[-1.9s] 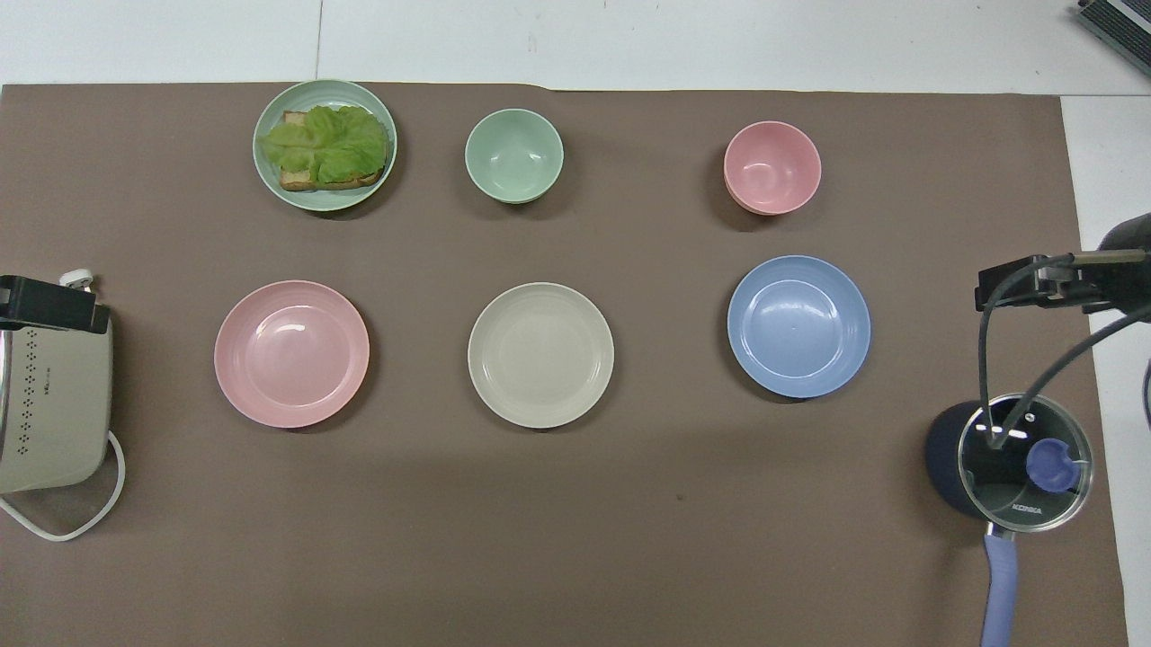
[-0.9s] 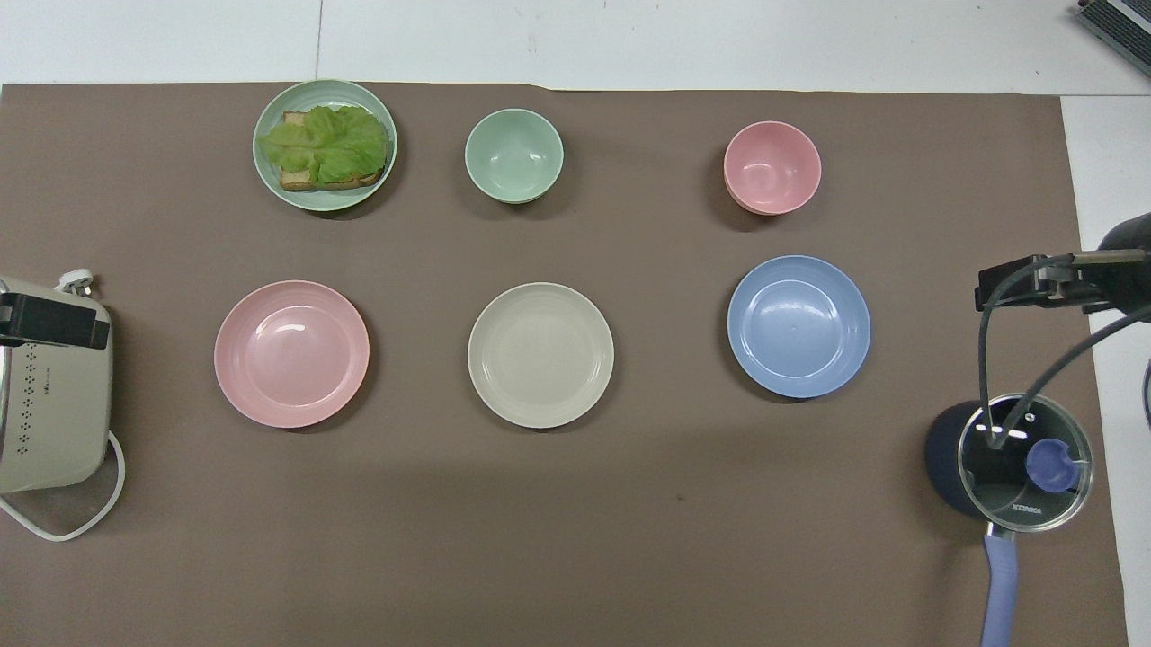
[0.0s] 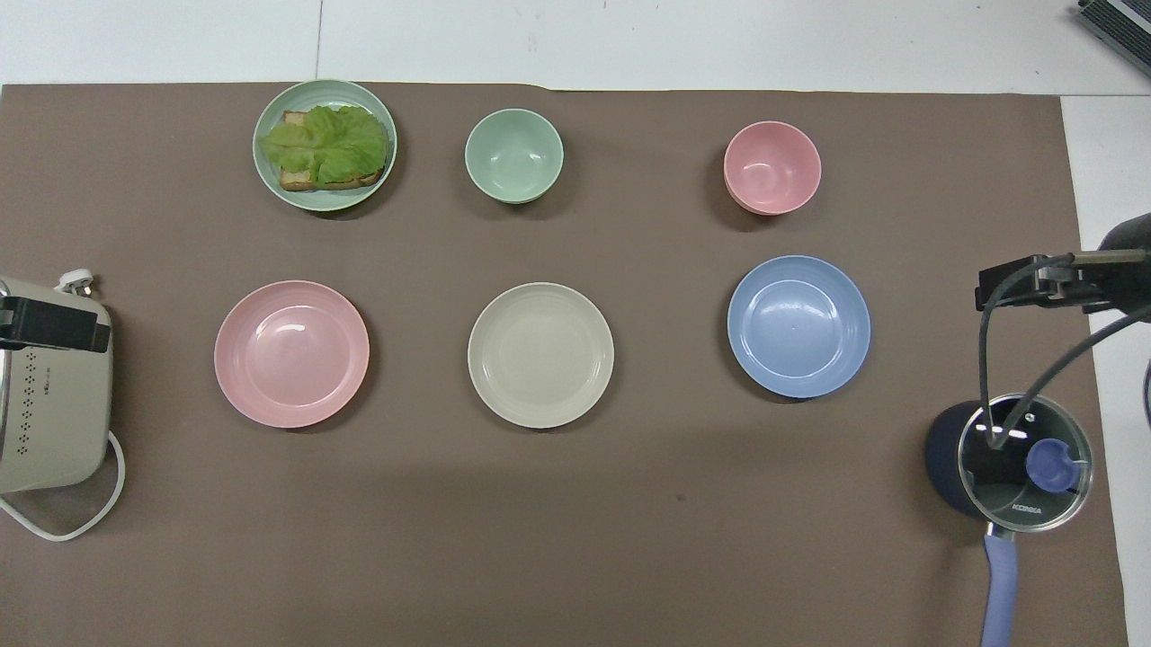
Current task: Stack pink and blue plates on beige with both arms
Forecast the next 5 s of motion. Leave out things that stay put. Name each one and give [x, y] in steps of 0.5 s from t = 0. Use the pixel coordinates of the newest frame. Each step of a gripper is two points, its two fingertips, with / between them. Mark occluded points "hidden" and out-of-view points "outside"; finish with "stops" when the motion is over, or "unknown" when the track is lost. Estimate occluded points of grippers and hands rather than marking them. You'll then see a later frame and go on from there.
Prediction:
pink plate: [291, 354] [291, 354] [291, 354] [291, 354] [291, 354] [291, 354] [294, 340] [273, 306] [389, 302] [475, 318] [516, 339]
robot's left gripper: [94, 337]/outside [118, 333]/[12, 329] [178, 318]/[91, 317] [225, 317]/[152, 318] [258, 334]/[193, 333] [252, 334]/[211, 333] [224, 327]/[218, 326] [184, 296]/[180, 296] [299, 295]/[295, 295] [417, 326]/[414, 326] [447, 339]/[444, 339]

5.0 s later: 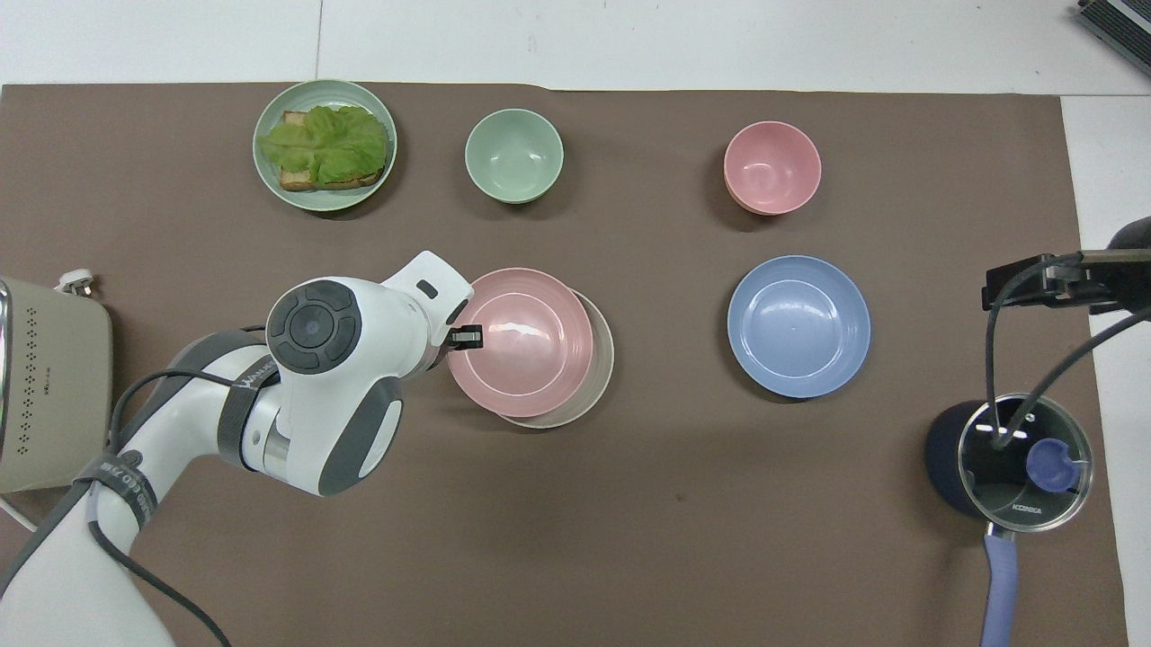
robot's left gripper: [448, 339]/[444, 339] [453, 342]/[450, 342] [456, 344]/[451, 344] [474, 341]/[425, 345] [411, 295]/[343, 305] [261, 302]/[184, 306] [188, 311]/[103, 311] [134, 307]/[36, 306] [89, 307]/outside stops
robot's right gripper: [1092, 302]/[992, 299] [1093, 302]/[992, 299] [1093, 302]/[993, 298] [1094, 302]/[993, 298] [1095, 302]/[994, 299] [1098, 302]/[997, 299] [1087, 303]/[994, 301] [1015, 318]/[936, 318] [944, 322]/[876, 324] [906, 325]/[851, 328] [888, 331]/[850, 333]

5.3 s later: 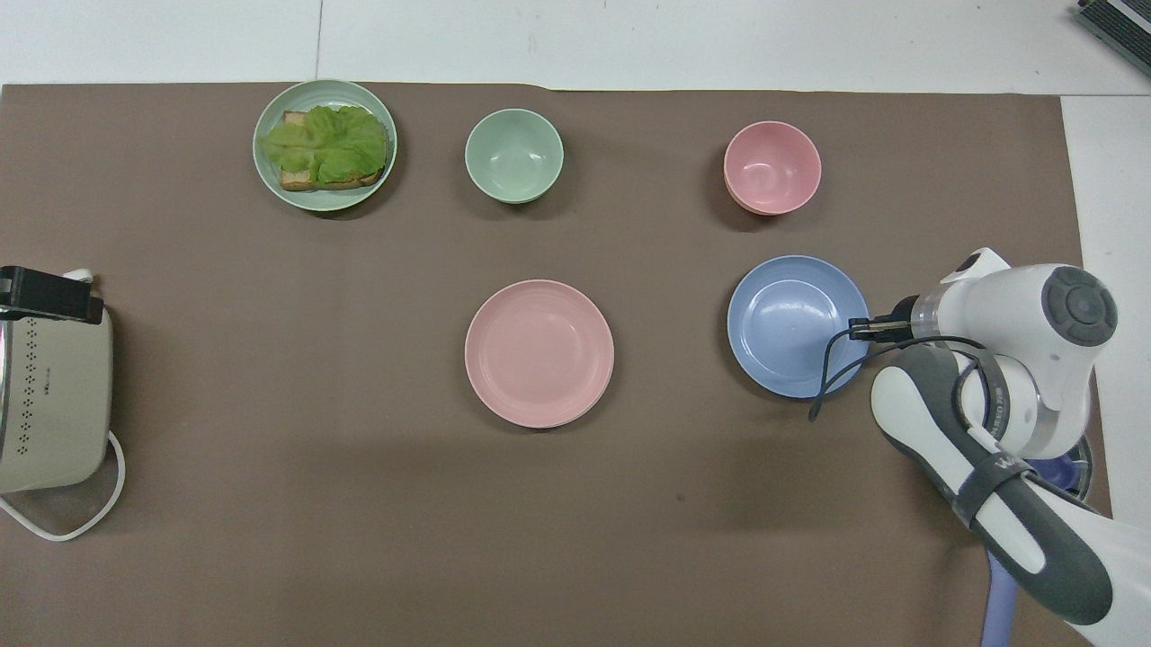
blue plate: [798, 325] [795, 327] [733, 311] [605, 309] [552, 333] [540, 349] stops
robot's right gripper: [870, 331]/[858, 331] [870, 317]/[867, 317] [808, 306]/[805, 306] [684, 314]/[681, 314] [624, 343]/[621, 343] [615, 349]/[612, 349] [635, 341]/[600, 337] [763, 302]/[701, 284] [943, 307]/[871, 291] [1078, 314]/[986, 295] [1098, 307]/[995, 294]

